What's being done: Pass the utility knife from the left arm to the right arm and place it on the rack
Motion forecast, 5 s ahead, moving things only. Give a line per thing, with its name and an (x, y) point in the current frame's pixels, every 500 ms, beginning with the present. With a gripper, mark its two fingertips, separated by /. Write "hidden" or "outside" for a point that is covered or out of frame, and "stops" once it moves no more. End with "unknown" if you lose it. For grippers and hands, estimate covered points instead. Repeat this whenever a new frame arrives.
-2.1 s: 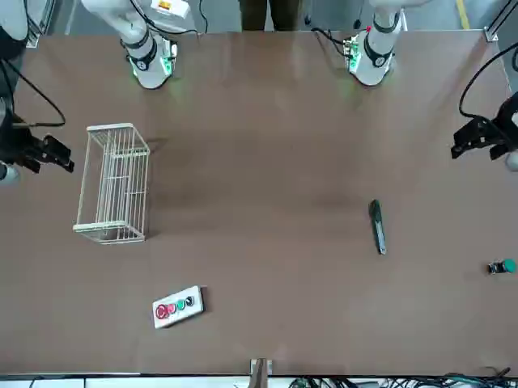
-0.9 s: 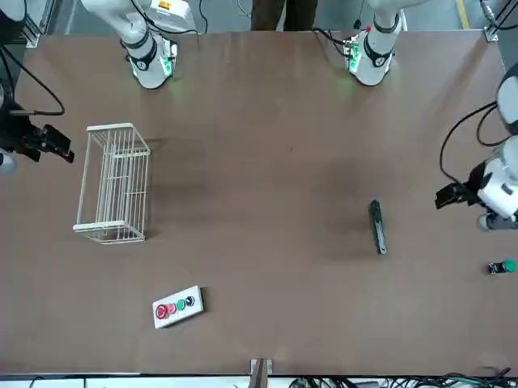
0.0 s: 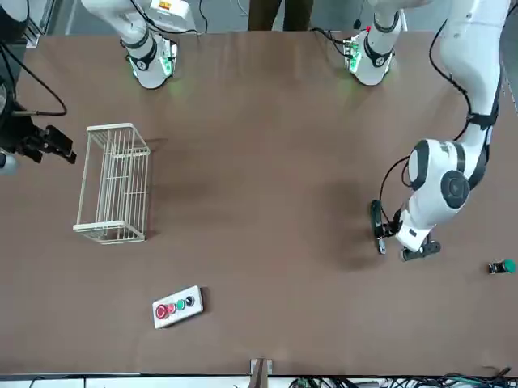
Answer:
dark green utility knife: (378, 227) (378, 227) (378, 227) (378, 227) (378, 227) (378, 227) (381, 224) (366, 220) (348, 215) (313, 193) (291, 171)
left gripper: (74, 163)/(40, 162) (74, 164)/(40, 163) (76, 164)/(41, 163) (81, 163)/(46, 163) (93, 160)/(59, 162) (106, 160)/(73, 164) (115, 159)/(84, 162) (124, 163)/(99, 163) (133, 169)/(115, 166) (182, 175)/(167, 174) (226, 170)/(212, 169)
right gripper: (376, 237)/(393, 234) (371, 243)/(388, 243) (371, 246)/(386, 246) (373, 244)/(385, 244) (372, 242)/(385, 242) (375, 239)/(384, 238) (377, 238)/(387, 236) (369, 238)/(378, 235) (357, 238)/(365, 233) (324, 216)/(332, 210) (303, 194)/(311, 187)

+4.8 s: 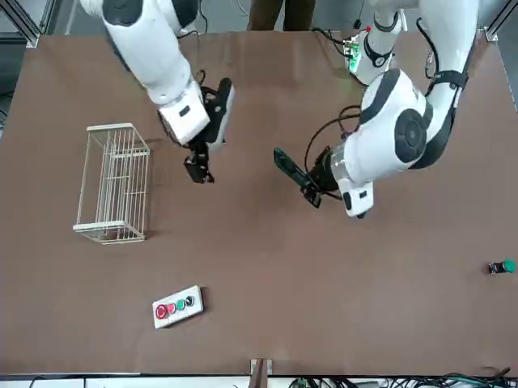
dark green utility knife: (295, 175) (283, 163) (280, 160) (277, 158) (275, 155) (276, 155) (276, 155) (278, 156) (275, 160) (233, 173) (165, 188)
left gripper: (212, 182)/(197, 182) (247, 152)/(234, 150) (253, 155)/(239, 152) (260, 157)/(245, 155) (265, 159)/(251, 156) (268, 156)/(256, 154) (269, 156)/(257, 154) (270, 156)/(259, 154) (266, 158)/(255, 157) (228, 166)/(217, 166) (166, 174)/(155, 176)
right gripper: (308, 199)/(316, 192) (295, 186)/(303, 179) (293, 183)/(301, 176) (290, 180)/(298, 173) (288, 178)/(296, 171) (288, 178)/(296, 171) (289, 178)/(297, 170) (289, 183)/(299, 171) (298, 187)/(309, 172) (339, 189)/(354, 173) (382, 196)/(402, 176)

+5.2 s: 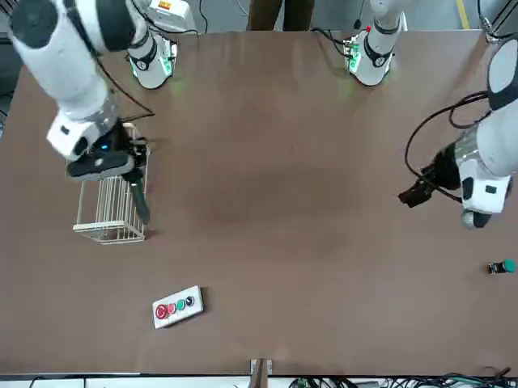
dark green utility knife: (138, 194) (99, 180) (105, 178) (108, 179) (109, 181) (108, 184) (110, 186) (112, 187) stops
left gripper: (141, 178)/(129, 179) (103, 169)/(91, 171) (109, 167)/(98, 170) (112, 168)/(102, 171) (113, 170)/(103, 173) (113, 173)/(103, 175) (116, 173)/(105, 175) (118, 175)/(108, 176) (125, 174)/(108, 177) (120, 170)/(103, 166) (92, 148)/(63, 151)
right gripper: (400, 198)/(421, 178) (434, 187)/(450, 172) (434, 167)/(466, 158) (431, 152)/(469, 146) (429, 147)/(467, 143) (427, 146)/(465, 145) (435, 147)/(473, 145) (436, 146)/(473, 145) (439, 148)/(476, 146) stops

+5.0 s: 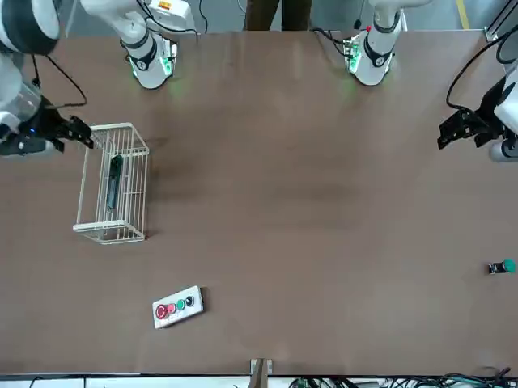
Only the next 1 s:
left gripper: (92, 148)/(63, 151) (63, 150)/(30, 147) (53, 152)/(17, 149)

